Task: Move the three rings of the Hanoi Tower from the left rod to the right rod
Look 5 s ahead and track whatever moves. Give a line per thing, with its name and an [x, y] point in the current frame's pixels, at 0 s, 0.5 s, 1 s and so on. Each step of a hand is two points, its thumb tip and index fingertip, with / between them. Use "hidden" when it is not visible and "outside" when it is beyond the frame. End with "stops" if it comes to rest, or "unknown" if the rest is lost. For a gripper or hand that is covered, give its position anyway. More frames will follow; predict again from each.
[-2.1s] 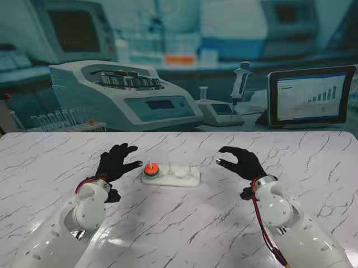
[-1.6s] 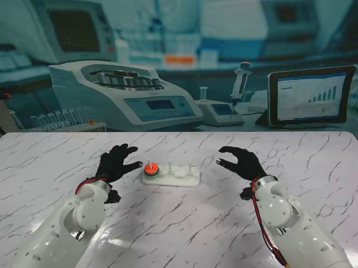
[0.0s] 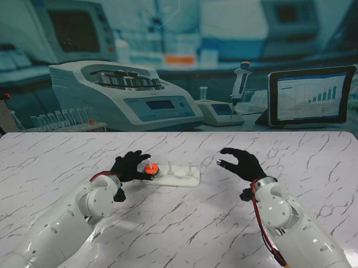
orange ring: [151, 168] [151, 167] [151, 168] [151, 168] [150, 165] [150, 160] [156, 154] [170, 153] [183, 155] [189, 158] [189, 159]
left hand: [153, 178]/[150, 156] [152, 176]/[149, 159] [152, 176]/[149, 161] [151, 177]/[150, 161] [150, 175]/[149, 159] [151, 170]/[150, 153] [156, 164]/[156, 147] [169, 163]/[170, 146] [181, 165]/[183, 149] [187, 167]/[189, 151] [187, 168]/[190, 152]
right hand: [218, 162]/[220, 152] [218, 162]/[220, 152] [218, 162]/[220, 152] [218, 162]/[220, 152] [218, 162]/[220, 152] [218, 162]/[220, 152] [218, 162]/[220, 153] [219, 162]/[221, 152] [222, 161]/[225, 151] [224, 160]/[228, 150] [225, 160]/[228, 150]

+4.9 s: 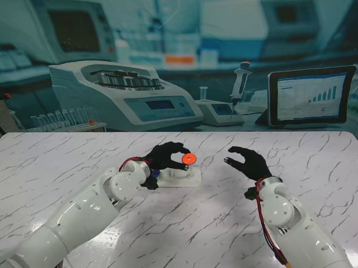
orange ring: [189, 159] [189, 159] [190, 159] [190, 158] [190, 158] [190, 159] [191, 162] [191, 165] [191, 177] stops
left hand: [187, 168]/[190, 152] [187, 168]/[190, 152] [187, 167]/[190, 152] [188, 167]/[190, 152] [188, 167]/[190, 151] [188, 168]/[190, 152] [188, 171]/[191, 155] [187, 174]/[193, 156] [184, 173]/[188, 145] [173, 168]/[175, 141] [152, 176]/[150, 154]

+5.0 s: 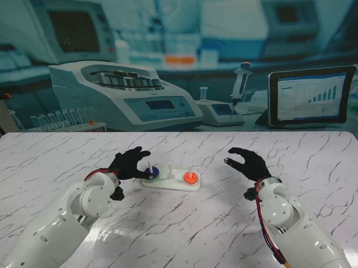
purple ring: [152, 173] [152, 173] [152, 173] [152, 174] [151, 174] [149, 170] [149, 164] [155, 159] [167, 160] [170, 163] [170, 164]
left hand: [152, 176]/[150, 154] [151, 184]/[149, 162] [152, 186]/[152, 164] [153, 184]/[156, 166] [153, 184]/[155, 166] [151, 181]/[154, 164] [151, 175]/[154, 157] [156, 170]/[161, 150] [167, 172]/[173, 153] [171, 175]/[176, 156] [170, 175]/[175, 157]

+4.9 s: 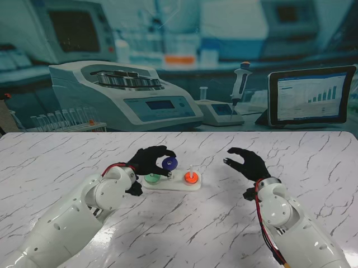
purple ring: [169, 164] [170, 166] [171, 171] [172, 178] stops
left hand: [170, 175]/[175, 156] [170, 176]/[176, 159] [169, 176]/[173, 155] [167, 174]/[167, 147] [161, 172]/[161, 147] [155, 170]/[154, 147] [150, 169]/[149, 146] stops
right hand: [224, 161]/[228, 151] [224, 161]/[228, 151] [223, 161]/[227, 152] [222, 162]/[225, 152] [213, 171]/[211, 156] [205, 180]/[197, 160] [199, 186]/[186, 163] [195, 186]/[181, 166] [196, 187]/[182, 170] [196, 184]/[184, 170] [195, 183]/[185, 170]

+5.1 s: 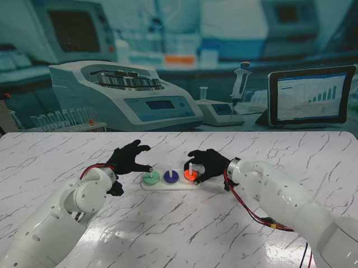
orange ring: [191, 175] [195, 170] [197, 163] [192, 160] [184, 161] [177, 164] stops
purple ring: [171, 176] [176, 177] [177, 178] stops
green ring: [151, 178] [156, 178] stops
white base with three rods: [171, 179] [176, 180] [177, 180] stops
left hand: [152, 170]/[150, 149] [152, 170]/[150, 150] [152, 170]/[151, 150] [149, 170]/[147, 150] [144, 168]/[142, 148] stops
right hand: [195, 183]/[185, 170] [201, 177]/[189, 164] [204, 171]/[190, 158] [199, 167]/[185, 155] [191, 167]/[177, 156] [184, 170]/[170, 159] [184, 171]/[170, 160] [185, 171]/[171, 160] [184, 171]/[169, 160] stops

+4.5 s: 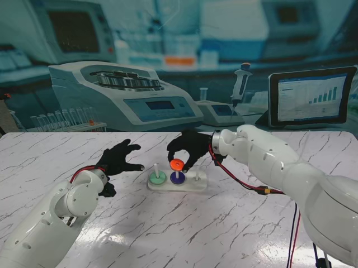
orange ring: [177, 165] [178, 166] [179, 167] [181, 173] [181, 176] stops
left hand: [143, 168]/[140, 147] [143, 168]/[140, 148] [143, 169]/[140, 148] [144, 169]/[141, 149] [146, 171]/[145, 151] [152, 177]/[152, 157] [156, 184]/[157, 163] [157, 189]/[158, 167] [160, 189]/[162, 167] [161, 189]/[165, 168] [161, 189]/[166, 169]
right hand: [184, 171]/[169, 160] [185, 172]/[167, 160] [186, 174]/[164, 161] [182, 167]/[163, 150] [187, 157]/[174, 138] [204, 145]/[202, 124] [216, 152]/[220, 133] [219, 155]/[224, 136] stops

